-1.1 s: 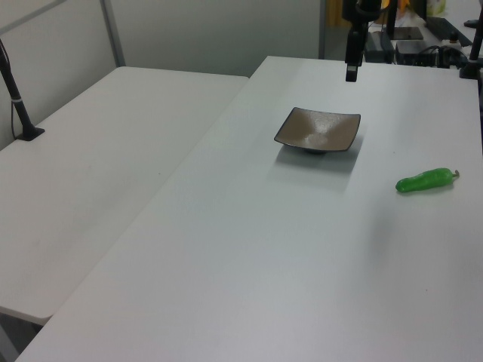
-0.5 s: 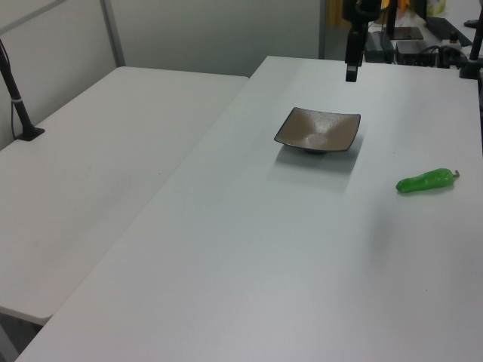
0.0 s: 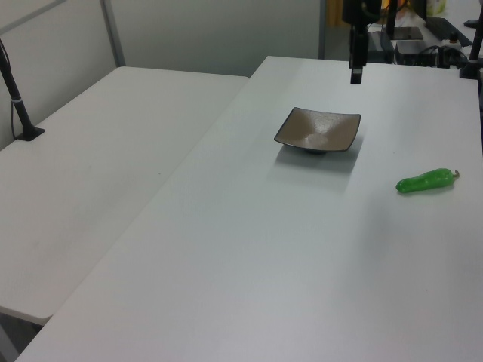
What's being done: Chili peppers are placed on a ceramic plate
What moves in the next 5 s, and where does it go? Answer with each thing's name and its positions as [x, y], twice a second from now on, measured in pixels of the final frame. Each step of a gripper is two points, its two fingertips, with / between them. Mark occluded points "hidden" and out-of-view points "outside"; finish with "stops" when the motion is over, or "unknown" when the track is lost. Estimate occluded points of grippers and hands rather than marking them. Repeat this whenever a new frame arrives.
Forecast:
green chili pepper: [427, 180] [427, 180] [427, 180] [427, 180] [427, 180] [427, 180] [427, 180] [427, 180] [425, 178] [422, 175] [409, 144]
gripper: [353, 69]/[354, 83] [354, 71]/[373, 83] [375, 79]/[395, 89] [403, 102]/[425, 111] [416, 127]/[436, 137] [419, 149]/[438, 160] [416, 163]/[434, 178] [419, 173]/[436, 188] [423, 181]/[432, 189] [422, 181]/[429, 187] [407, 149]/[413, 155]

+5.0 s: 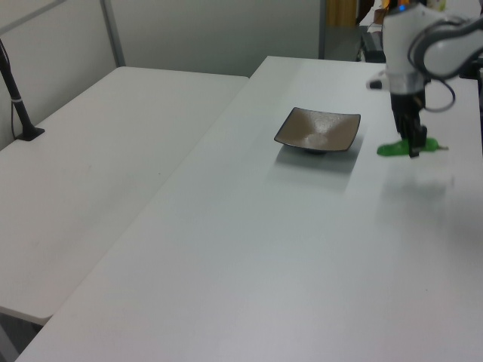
green chili pepper: [410, 147] [393, 95] [369, 87] [342, 96] [326, 109] [318, 118] [317, 122] [317, 126] [319, 131] stops
gripper: [408, 152]/[414, 157] [395, 98]/[399, 103] [369, 92]/[369, 98] [342, 101]/[341, 107] [327, 113]/[324, 118] [319, 122]/[315, 128] [318, 127]/[315, 133] [318, 126]/[313, 134] [317, 115]/[308, 130] [343, 65]/[332, 78] [374, 41]/[365, 52]

